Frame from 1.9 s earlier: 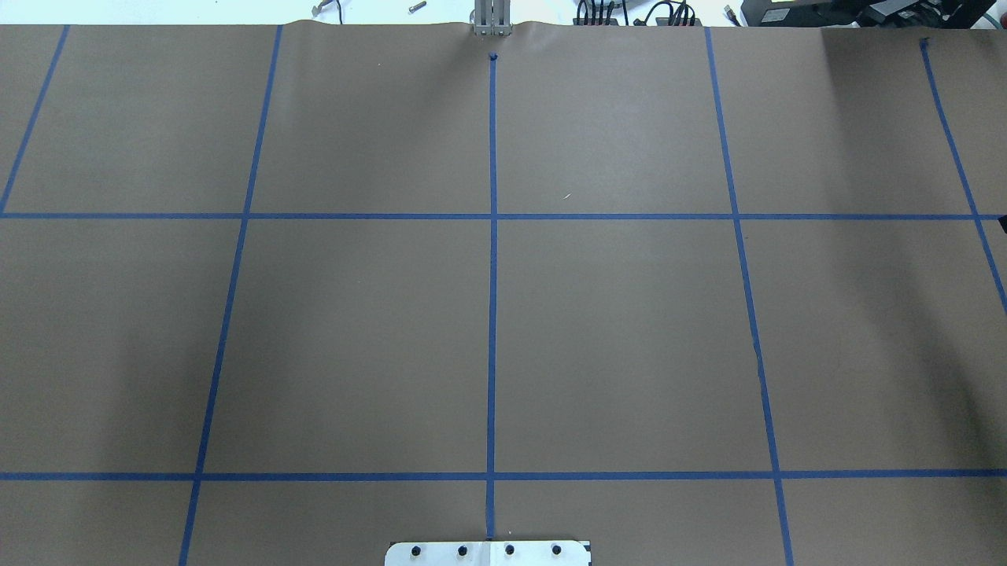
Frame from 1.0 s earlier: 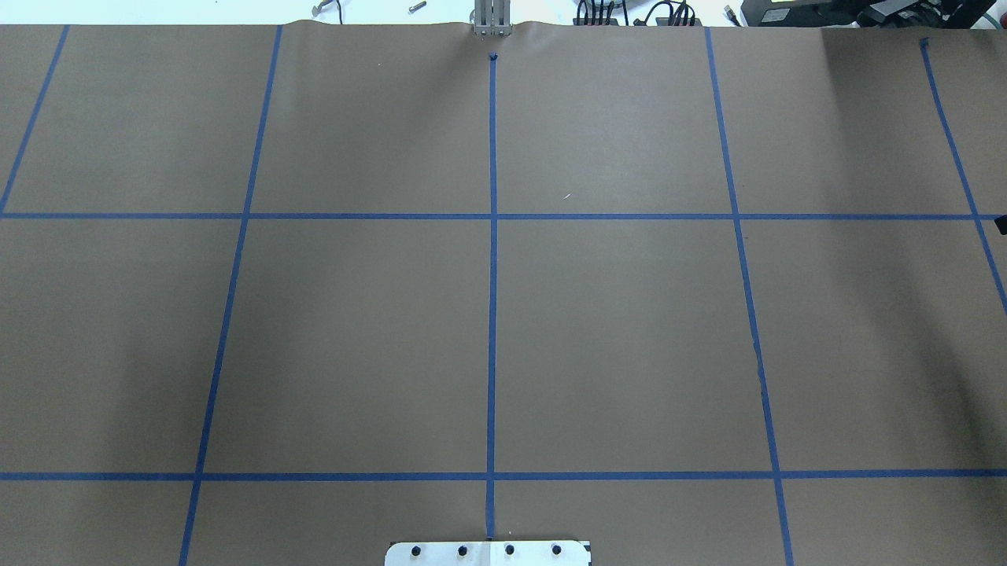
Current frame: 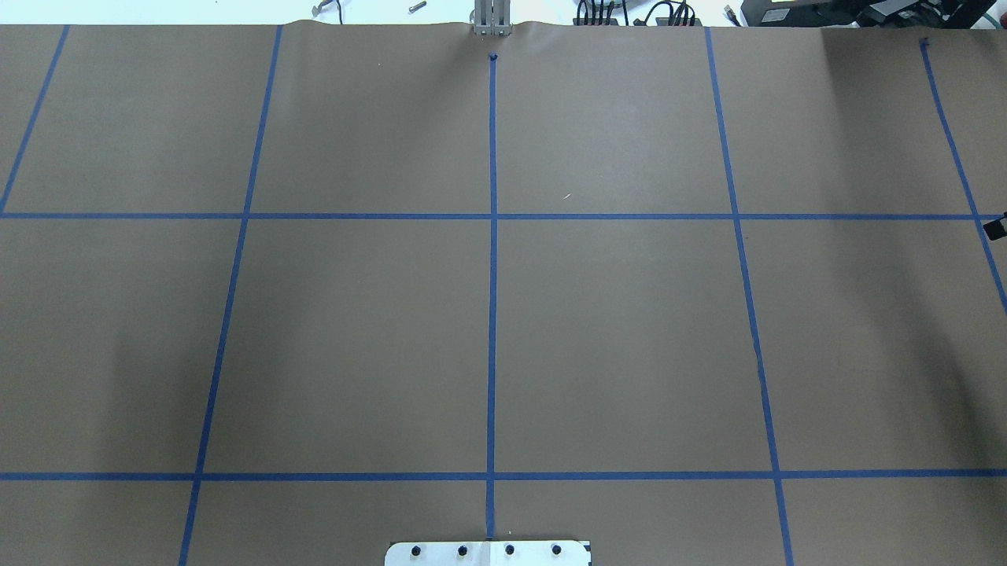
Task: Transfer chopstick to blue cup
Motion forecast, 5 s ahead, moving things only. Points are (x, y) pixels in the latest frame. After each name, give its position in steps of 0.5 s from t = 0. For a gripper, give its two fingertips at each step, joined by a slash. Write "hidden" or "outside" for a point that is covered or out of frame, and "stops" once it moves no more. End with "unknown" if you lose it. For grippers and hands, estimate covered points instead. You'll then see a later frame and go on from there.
robot's right gripper: (991, 235)/outside (988, 232)/outside (990, 240)/outside (979, 242)/outside (970, 242)/outside (963, 245)/outside (960, 248)/(1005, 232) stops

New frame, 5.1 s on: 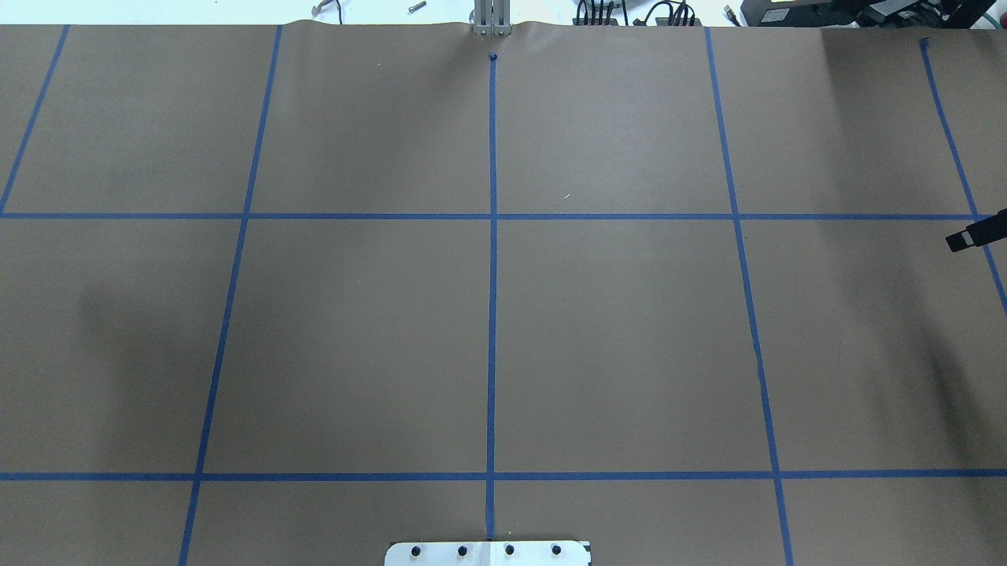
blue cup: hidden (123, 184) (341, 229) (443, 240) (481, 254) (489, 276) (496, 294) stops
robot's left gripper: outside (148, 171)/(151, 172) (366, 219)/(369, 219) (479, 240)/(482, 240) (512, 277)/(515, 277) (515, 287)/(519, 287) (490, 280)/(520, 280) (371, 249)/(440, 245) (289, 233)/(359, 233) (284, 235)/(354, 236) (279, 238)/(349, 238)
robot's right gripper: (952, 247)/(998, 231) (949, 244)/(994, 229) (945, 240)/(991, 226) (944, 239)/(990, 225) (943, 239)/(989, 225) (940, 237)/(986, 223) (934, 227)/(980, 214) (987, 193)/outside outside outside outside

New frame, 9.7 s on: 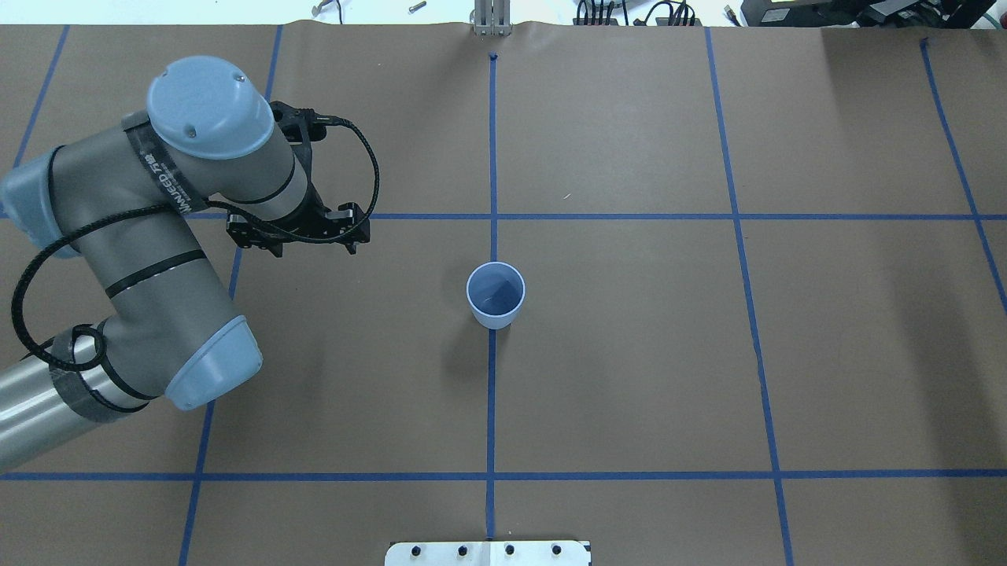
pink chopstick: hidden hidden (998, 149) (842, 142) (645, 193) (583, 217) (546, 237) (528, 253) (525, 258) (526, 270) (529, 286)
robot's left gripper: (283, 249)/(350, 247) (280, 241)/(348, 239) (236, 209)/(305, 208) (203, 197)/(273, 197) (183, 177)/(253, 179) (181, 177)/(251, 179) (182, 179)/(251, 181) (182, 180)/(251, 182) (183, 181)/(252, 182) (182, 181)/(251, 183) (173, 175)/(242, 179)
robot's right gripper: outside outside outside (887, 140)/(896, 142) (646, 199)/(654, 203) (548, 227)/(555, 232) (533, 237)/(541, 242) (531, 249)/(538, 254) (526, 254)/(533, 259) (509, 258)/(531, 272) (550, 193)/(616, 240)

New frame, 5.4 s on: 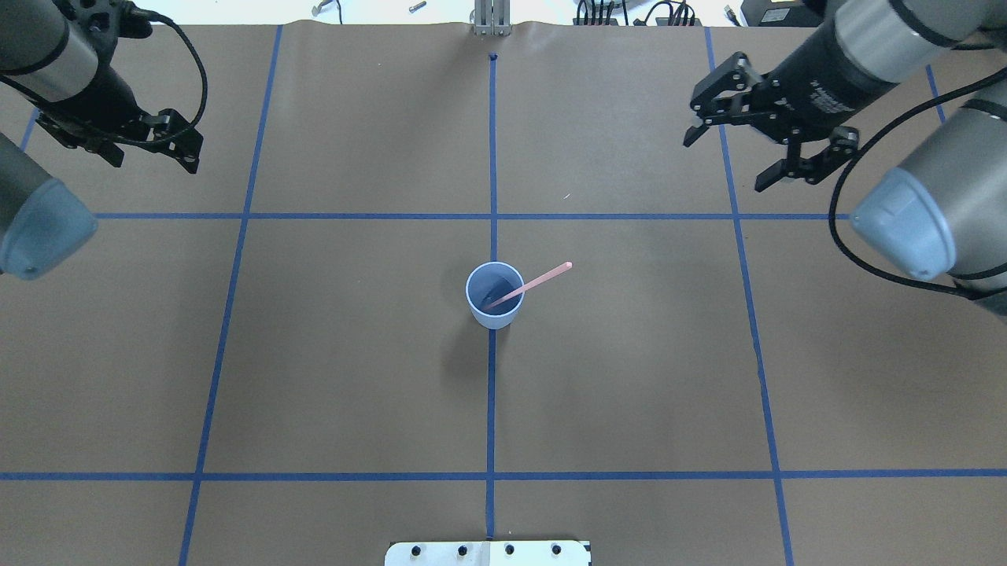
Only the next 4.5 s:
robot's left gripper: (123, 160)/(193, 167) (30, 151)/(99, 163) outside/(44, 182) outside outside/(2, 160) stops
robot's right gripper: (683, 148)/(748, 189) (823, 170)/(889, 184) (948, 200)/outside outside outside outside (1005, 226)/outside (998, 219)/outside (984, 207)/outside (980, 200)/outside

